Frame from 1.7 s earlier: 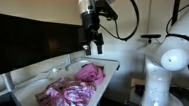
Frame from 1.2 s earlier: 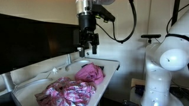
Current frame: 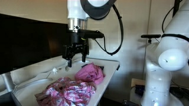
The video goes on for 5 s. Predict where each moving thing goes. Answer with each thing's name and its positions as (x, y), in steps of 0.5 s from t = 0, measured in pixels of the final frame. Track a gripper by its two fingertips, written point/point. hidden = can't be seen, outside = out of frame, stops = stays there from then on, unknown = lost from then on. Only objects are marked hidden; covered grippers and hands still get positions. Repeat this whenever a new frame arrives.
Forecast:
pink floral cloth: (67, 93) (67, 93) (67, 93) (67, 93) (67, 94) (69, 94) (69, 96) (66, 96) (64, 93) (64, 81) (56, 65)
gripper: (83, 62)/(71, 67) (83, 74)/(71, 80) (79, 79)/(68, 86) (72, 81)/(62, 87) (70, 89)/(58, 97) (72, 94)/(64, 100) (71, 97)/(68, 99) (66, 96)/(65, 97) (64, 87)/(63, 88) (67, 66)/(66, 66) (61, 50)/(59, 50)

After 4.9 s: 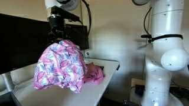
pink floral cloth: (60, 67) (45, 60) (21, 61) (16, 79) (14, 94) (21, 101) (25, 103) (33, 99) (44, 91) (56, 83) (57, 82)
gray hexagonal bin: (7, 102) (7, 102) (7, 102) hidden hidden hidden hidden hidden (34, 99) (49, 91) (50, 91)
gripper: (63, 53)/(62, 53) (49, 44)/(48, 44) (19, 42)/(17, 42) outside (3, 88)/(1, 89) outside outside outside (47, 90)/(46, 90) (57, 77)/(57, 78) (54, 74)/(49, 77)

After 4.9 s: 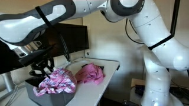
pink floral cloth: (57, 82) (57, 82) (57, 82) (57, 82) (57, 82) (57, 83) (57, 83) (57, 84) (56, 85) (52, 86) (46, 85)
gray hexagonal bin: (50, 91) (50, 91) (50, 91) (50, 91) (50, 91) (50, 91) (50, 91) (50, 91) (49, 91) (47, 90) (44, 90)
gripper: (54, 74)/(51, 78) (51, 63)/(39, 69) (63, 63)/(47, 67) (78, 72)/(64, 76) (74, 75)/(59, 78) (68, 79)/(52, 82) (69, 75)/(54, 79) (71, 72)/(57, 76) (72, 80)/(62, 84) (65, 82)/(61, 83) (58, 80)/(54, 81)

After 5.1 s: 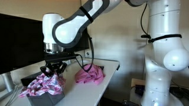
pink floral cloth: (46, 85) (47, 84) (51, 85) (50, 84) (49, 83) (47, 83) (44, 84) (43, 86) stops
gripper: (58, 79)/(53, 81) (59, 78)/(55, 80) (63, 76)/(53, 79) (60, 79)/(58, 79) (53, 77)/(52, 77) (41, 70)/(39, 71) (38, 77)/(37, 77) (41, 87)/(40, 88) (43, 88)/(39, 90) (38, 78)/(24, 82) (43, 72)/(24, 78)

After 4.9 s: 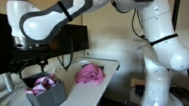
gripper: (42, 72)/(22, 78) (53, 78)/(36, 86) (54, 85)/(44, 90) (48, 86)/(46, 87) (43, 79)/(42, 79) (47, 82)/(46, 82) (51, 89)/(50, 90) (51, 88)/(46, 89) (46, 77)/(33, 81) (56, 62)/(41, 64) (77, 58)/(65, 60)

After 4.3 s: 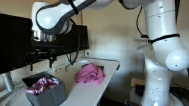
gripper: (50, 68)/(33, 71) (67, 59)/(53, 61) (87, 57)/(78, 60) (96, 57)/(90, 60) (97, 60)/(92, 63) (97, 62)/(90, 64) (97, 65)/(89, 66) (100, 65)/(91, 65) (104, 65)/(95, 66) (108, 67)/(100, 67) (99, 69)/(90, 68)

